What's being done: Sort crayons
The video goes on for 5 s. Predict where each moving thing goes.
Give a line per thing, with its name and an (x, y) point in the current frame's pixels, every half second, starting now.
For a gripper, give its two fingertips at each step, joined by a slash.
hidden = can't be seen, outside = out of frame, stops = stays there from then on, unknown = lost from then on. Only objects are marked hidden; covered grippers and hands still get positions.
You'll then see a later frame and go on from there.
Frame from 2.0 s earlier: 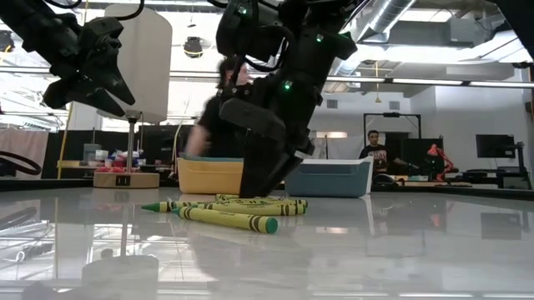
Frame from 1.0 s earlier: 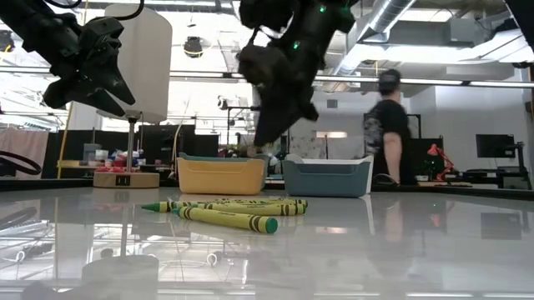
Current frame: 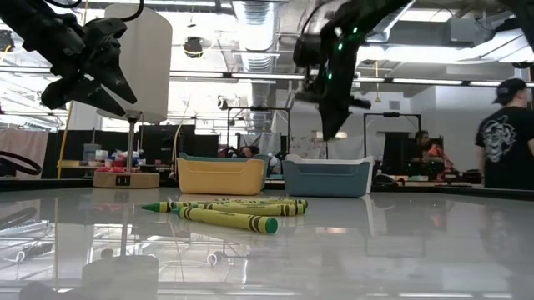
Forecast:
green crayon: (253, 202) (253, 202) (253, 202) (253, 202) (253, 202) (253, 202) (253, 202) (253, 202) (255, 191) (268, 153) (292, 113)
robot's right gripper: (327, 139)/(328, 139) (329, 172)/(330, 172) (324, 173)/(329, 172) (304, 133)/(309, 134) (268, 92)/(269, 97) (253, 119)/(251, 121) (268, 180)/(263, 180) (273, 218)/(268, 217) (272, 216)/(272, 216) (265, 148)/(265, 148) (303, 115)/(303, 114)

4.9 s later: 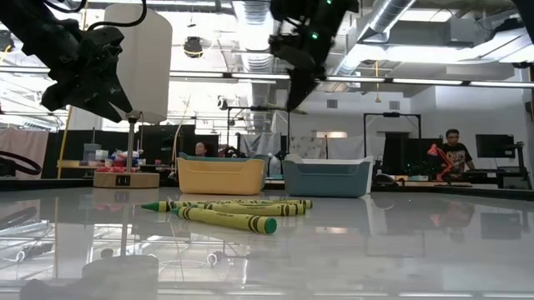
green crayon: (284, 109) (325, 128) hidden hidden hidden hidden hidden hidden hidden hidden hidden
green crayon: (272, 204) (272, 204) (272, 204) (272, 204) (272, 204) (272, 204) (272, 204) (272, 204) (272, 204) (270, 175) (274, 130)
robot's right gripper: (288, 113)/(288, 113) (327, 130)/(328, 129) (335, 166)/(335, 166) (334, 174)/(335, 173) (324, 161)/(329, 159) (286, 108)/(287, 111) (270, 94)/(267, 100) (292, 187)/(286, 186) (293, 224)/(290, 221) (290, 215)/(290, 215) (277, 128)/(277, 128)

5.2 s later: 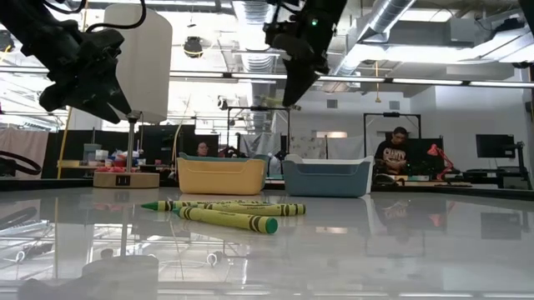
green crayon: (279, 103) (310, 115) (322, 152) (324, 162) hidden hidden hidden hidden hidden hidden hidden
robot's right gripper: (287, 107)/(287, 107) (317, 116)/(317, 116) (327, 152)/(327, 152) (328, 161)/(329, 161) (328, 161)/(333, 160) (300, 156)/(303, 159) (259, 122)/(258, 128) (243, 93)/(241, 97) (236, 93)/(234, 97) (189, 134)/(188, 136) (177, 152)/(177, 154)

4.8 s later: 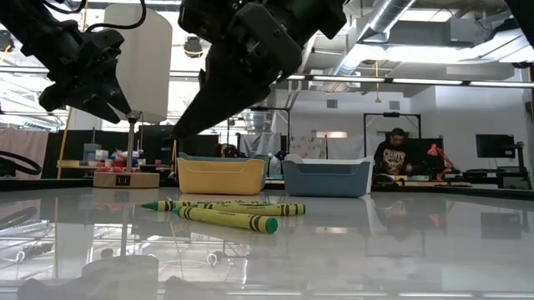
green crayon: (198, 207) (198, 207) (197, 206) (196, 193) (196, 163) (209, 122) (284, 101) (321, 126) (324, 163) hidden hidden
green crayon: (230, 207) (230, 207) (233, 207) (237, 207) stops
robot's right gripper: (179, 133)/(178, 136) (174, 165)/(175, 166) (189, 210)/(189, 207) (210, 219)/(211, 216) (205, 186)/(205, 186) (210, 126)/(210, 126) (287, 95)/(287, 95) (320, 125)/(320, 125) (320, 161)/(320, 161) (324, 179)/(325, 179) (310, 150)/(314, 150)

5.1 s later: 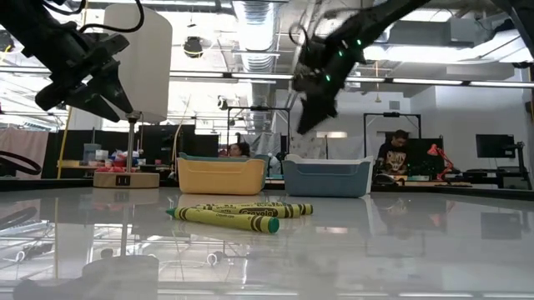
green crayon: (241, 208) (241, 208) (241, 208) (241, 208) (241, 208) (241, 207) (245, 206) (245, 205) (246, 205) (240, 138) (279, 83)
robot's right gripper: (299, 135)/(303, 137) (253, 89)/(255, 93) (247, 61)/(248, 69) (247, 69)/(247, 77) (263, 148)/(259, 150) (272, 197)/(266, 194) (266, 204)/(262, 200) (262, 213)/(260, 211) (262, 208)/(262, 208) (247, 138)/(247, 138) (284, 84)/(284, 84)

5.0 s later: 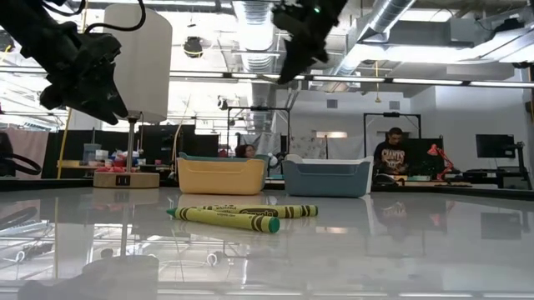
green crayon: (277, 82) (308, 101) (313, 124) (319, 148) hidden hidden hidden hidden hidden hidden hidden
robot's right gripper: (279, 84)/(279, 84) (313, 102)/(313, 102) (319, 114)/(319, 114) (321, 148)/(321, 148) (317, 159)/(317, 159) (327, 174)/(330, 174) (308, 149)/(312, 149) (264, 81)/(266, 83) (251, 42)/(253, 50) (270, 55)/(273, 65) (306, 117)/(308, 123)

